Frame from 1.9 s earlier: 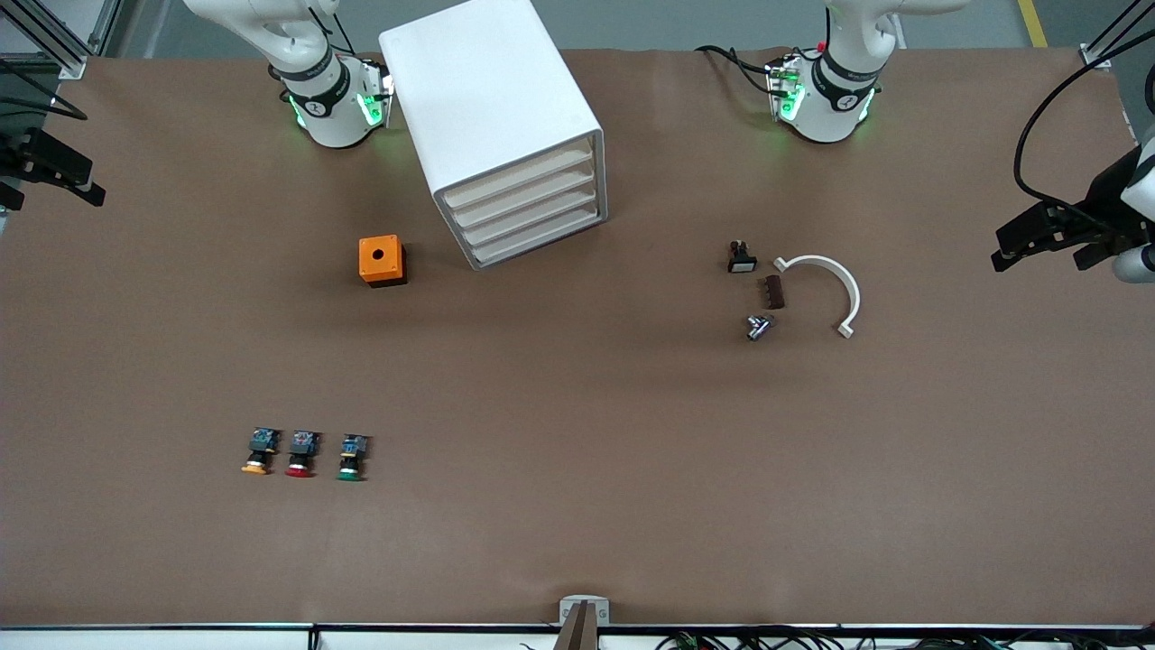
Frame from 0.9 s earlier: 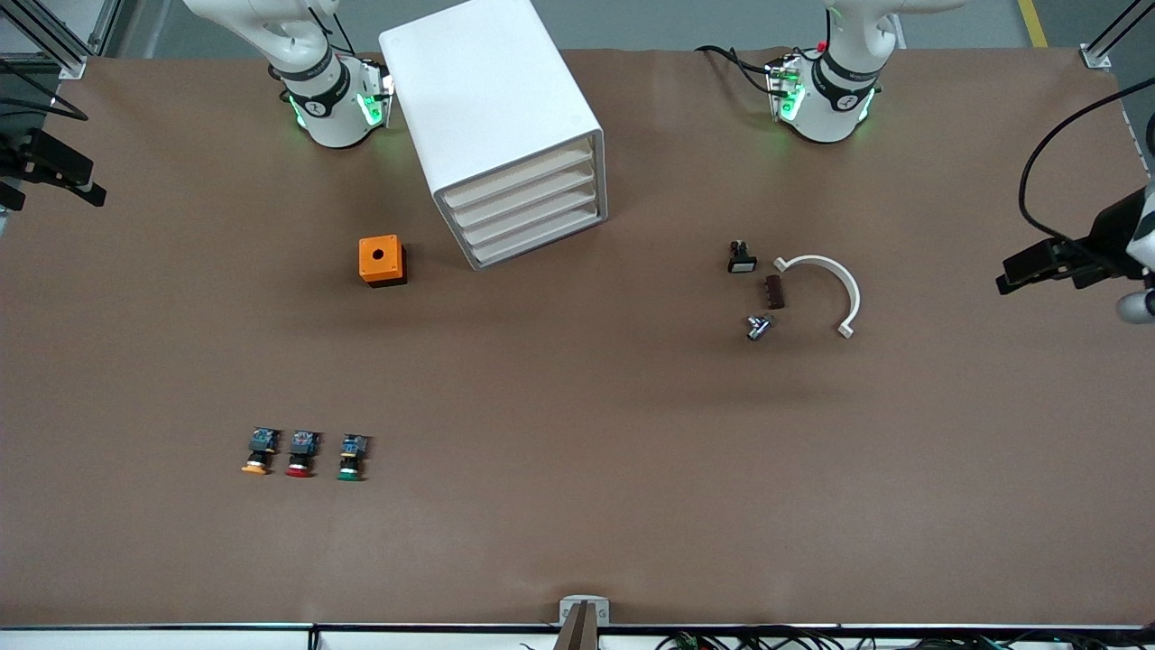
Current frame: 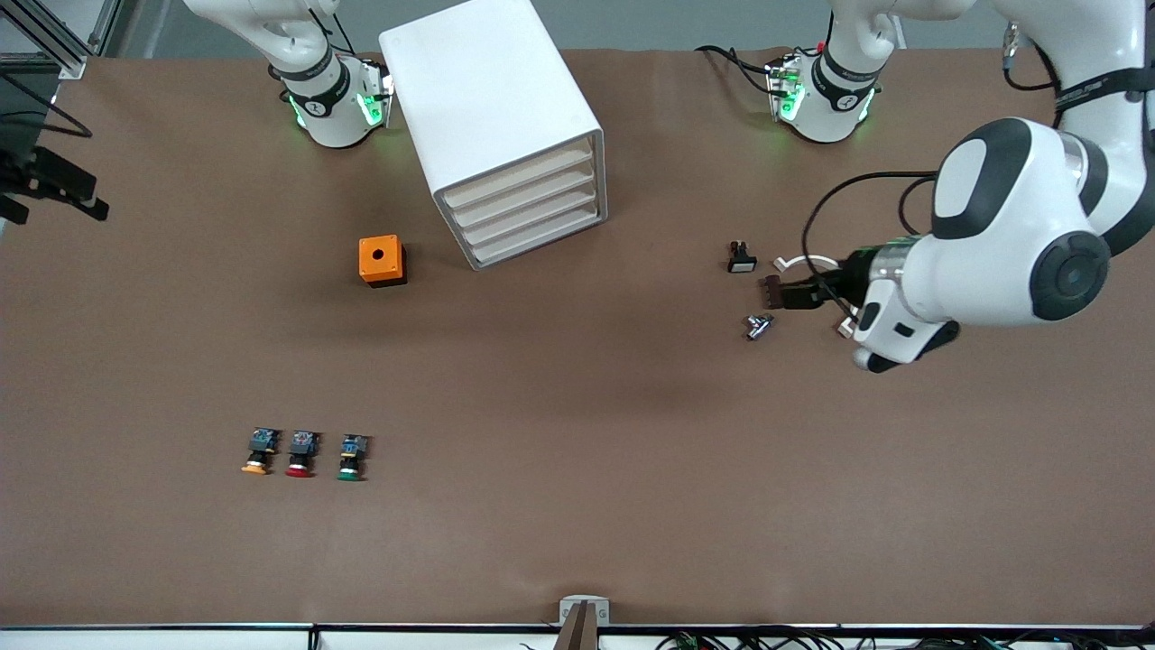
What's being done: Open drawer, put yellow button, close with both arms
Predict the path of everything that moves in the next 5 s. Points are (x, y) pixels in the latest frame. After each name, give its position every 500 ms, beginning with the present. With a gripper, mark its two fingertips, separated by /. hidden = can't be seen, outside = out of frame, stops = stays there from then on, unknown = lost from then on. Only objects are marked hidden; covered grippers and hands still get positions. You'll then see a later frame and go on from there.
yellow push button: (260, 451) (260, 451) (260, 451) (260, 451) (260, 451) (260, 451) (250, 440) (248, 395) (288, 336) (374, 291) (449, 256)
white cabinet drawer: (494, 112) (494, 112) (494, 112) (494, 112) (494, 112) (494, 112) (494, 112) (498, 120) (507, 141) (521, 171) (525, 180)
robot's left gripper: (781, 290)/(835, 268) (671, 233)/(706, 182) (610, 211)/(622, 161) (586, 197)/(588, 164) (568, 194)/(568, 170) (553, 180)/(552, 161) (545, 165)/(545, 158) (545, 165)/(544, 160) (556, 189)/(556, 184) (577, 222)/(576, 218) (589, 243)/(589, 236)
robot's right gripper: (31, 219)/(105, 216) (118, 344)/(180, 342) (175, 409)/(228, 409) (218, 435)/(265, 438) (237, 434)/(281, 437) (252, 437)/(272, 439) (250, 428)/(270, 431) (249, 370)/(270, 380) (288, 305)/(307, 321) (389, 263)/(406, 283) (483, 229)/(496, 250)

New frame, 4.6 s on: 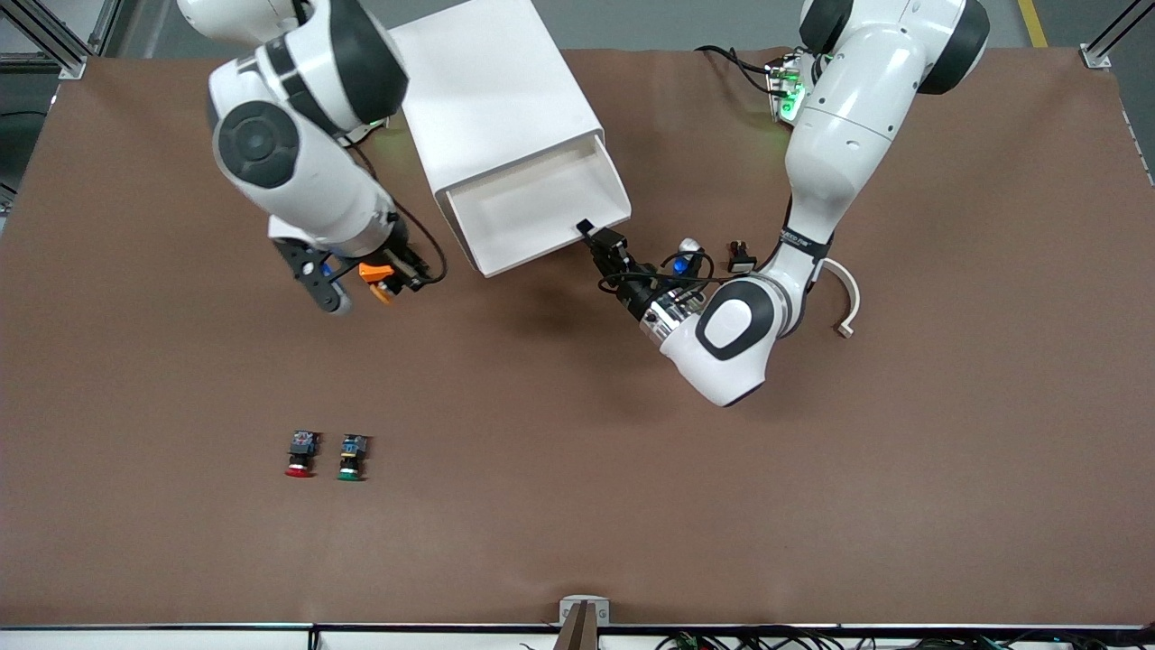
yellow push button: (392, 282) (463, 249) (535, 216) (565, 211) (566, 212) (567, 213) (567, 213) hidden hidden (554, 184) hidden
white cabinet drawer: (523, 177) (525, 181) (526, 185) (527, 186) (527, 186) (527, 186) (527, 186) (527, 185) (521, 172) (509, 145) (499, 122)
robot's left gripper: (580, 228)/(579, 223) (590, 246)/(590, 235) (595, 279)/(613, 237) (611, 317)/(637, 270) (607, 352)/(638, 308) (592, 359)/(632, 325) (573, 341)/(621, 316) (538, 297)/(589, 278) (521, 270)/(571, 255) (504, 234)/(553, 219) (495, 213)/(542, 195)
robot's right gripper: (412, 256)/(428, 275) (501, 221)/(514, 241) (559, 193)/(568, 214) (578, 197)/(585, 218) (579, 186)/(598, 227) (494, 204)/(534, 247) (300, 269)/(362, 290) (136, 301)/(204, 298) (82, 303)/(151, 297) (62, 301)/(133, 297) (42, 288)/(115, 284)

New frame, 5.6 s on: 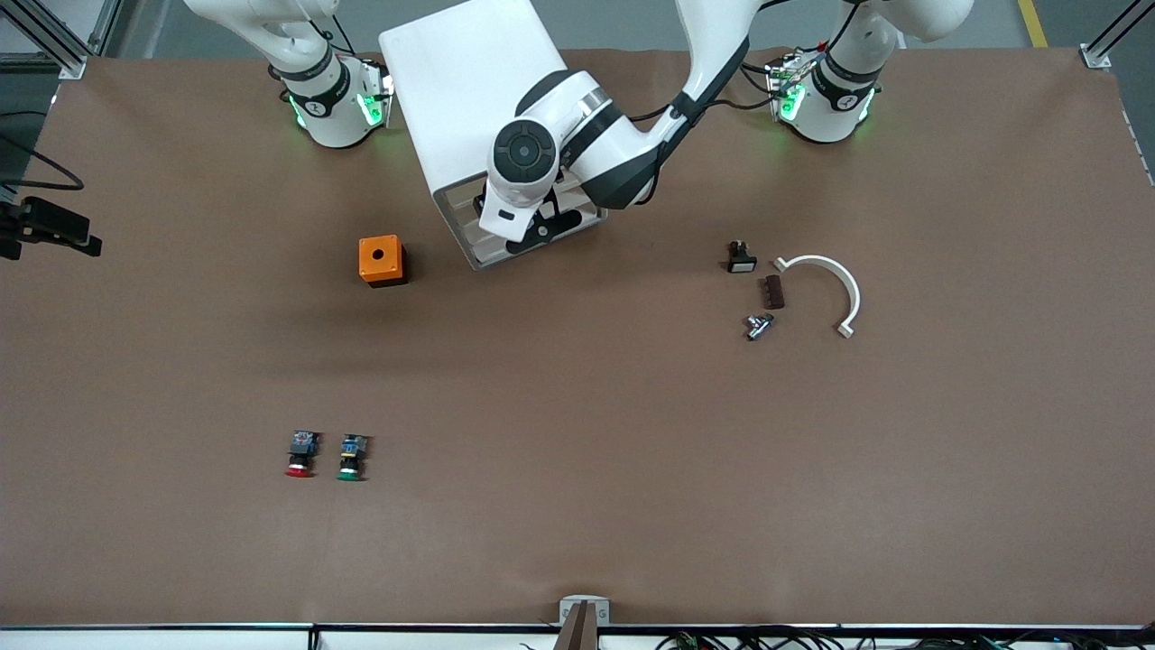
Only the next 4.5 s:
robot's left gripper: (493, 206)/(539, 185) (516, 247)/(562, 222) (614, 294)/(667, 267) (797, 280)/(857, 260) (882, 292)/(947, 278) (970, 282)/(1037, 274) (960, 228)/(1025, 221) (971, 227)/(1042, 222) (982, 276)/(1054, 272) (977, 273)/(1051, 270)
robot's right gripper: (22, 252)/(97, 249) (28, 232)/(102, 228) (21, 225)/(96, 221) (20, 221)/(95, 217) (21, 221)/(97, 216) (14, 215)/(91, 214) stops

